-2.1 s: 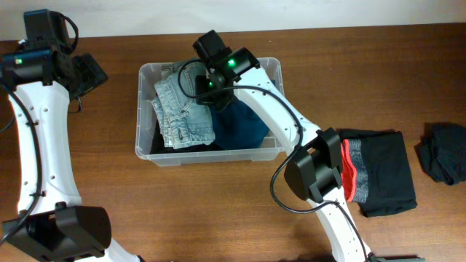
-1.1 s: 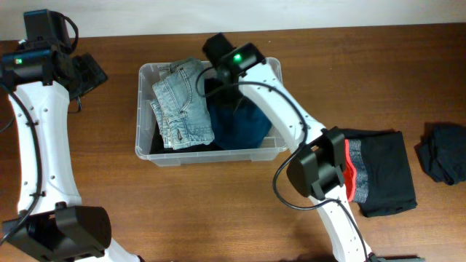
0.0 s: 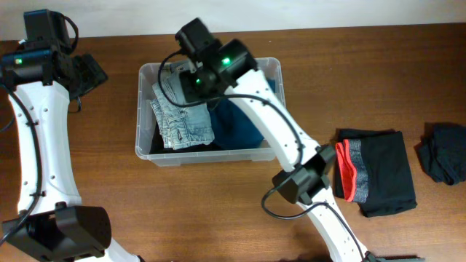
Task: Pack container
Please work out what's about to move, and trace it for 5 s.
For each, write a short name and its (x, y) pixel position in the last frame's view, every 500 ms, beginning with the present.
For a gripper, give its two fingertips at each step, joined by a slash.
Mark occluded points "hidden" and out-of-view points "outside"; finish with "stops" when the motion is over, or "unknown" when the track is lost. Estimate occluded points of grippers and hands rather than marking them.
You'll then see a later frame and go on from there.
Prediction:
robot's right gripper: (192, 92)/(192, 92) (186, 106)/(186, 106) (187, 106)/(187, 106) (197, 105)/(197, 105) (183, 130)/(183, 130) (174, 132)/(175, 132) (175, 118)/(175, 118) (183, 60)/(184, 60) (189, 84)/(190, 84) (192, 88)/(192, 88) (192, 115)/(192, 115)

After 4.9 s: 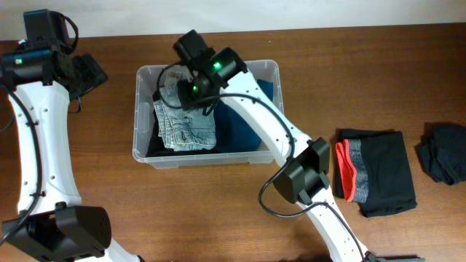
robot's right gripper: (190, 104)/(190, 104) (179, 129)/(180, 129) (175, 135)/(175, 135) (171, 105)/(177, 103) (165, 94)/(169, 93) (167, 107)/(169, 106) (185, 98)/(192, 96) (192, 108)/(197, 107) (199, 104)/(215, 100) (261, 74)/(305, 73) (365, 80)/(411, 100)

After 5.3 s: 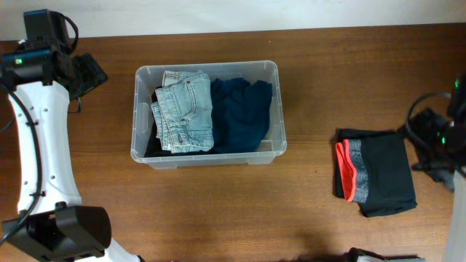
black shorts with red waistband: (376, 172) (376, 172) (376, 172) (376, 172) (376, 172) (376, 172) (376, 172) (374, 172) (363, 161) (348, 149) (344, 146)
robot's right gripper: (412, 131)/(445, 167) (398, 163)/(417, 200) (393, 167)/(407, 201) (397, 182)/(402, 215) (388, 186)/(393, 218) (385, 190)/(390, 222) (389, 186)/(393, 217) (393, 178)/(395, 208) (378, 157)/(383, 184) (363, 152)/(367, 170) (362, 165)/(362, 165)

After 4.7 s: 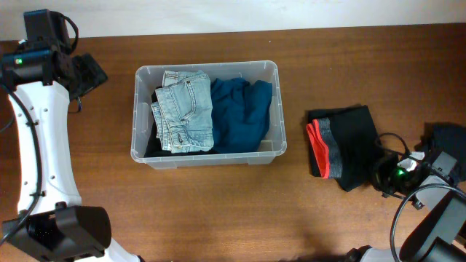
black shorts with red waistband: (345, 147) (343, 145) (300, 123) (258, 101) (223, 85) (219, 97) (223, 104) (233, 102) (238, 103) stops
robot's right gripper: (362, 162)/(364, 169) (362, 159)/(362, 159) (371, 94)/(371, 94) (304, 40)/(304, 40) (226, 75)/(226, 75) (222, 83)/(222, 83) (248, 90)/(253, 93) (254, 84)/(274, 89) (263, 57)/(273, 57) (234, 92)/(234, 92) (232, 114)/(233, 114)

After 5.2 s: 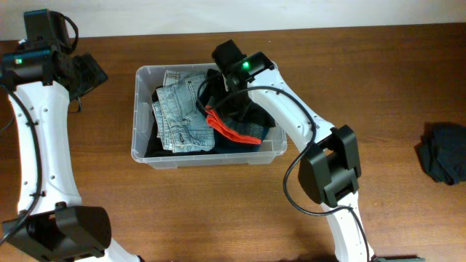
robot's right gripper: (231, 110)/(231, 110) (218, 90)/(218, 90) (201, 110)/(201, 110) (225, 108)/(225, 108) (220, 114)/(220, 114) (238, 77)/(238, 76) (263, 75)/(263, 75) (263, 89)/(264, 89) (262, 92)/(262, 92) (260, 98)/(260, 98) (252, 116)/(253, 116)

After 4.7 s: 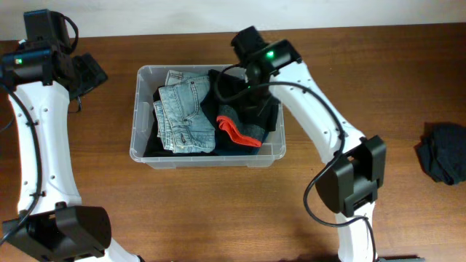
robot's right gripper: (251, 105)/(251, 105) (254, 118)/(254, 118) (247, 92)/(247, 92) (232, 88)/(233, 88) (232, 103)/(232, 103) (232, 98)/(233, 98) (229, 119)/(229, 119) (232, 109)/(233, 109) (265, 76)/(266, 76) (263, 92)/(264, 92) (264, 94)/(264, 94)

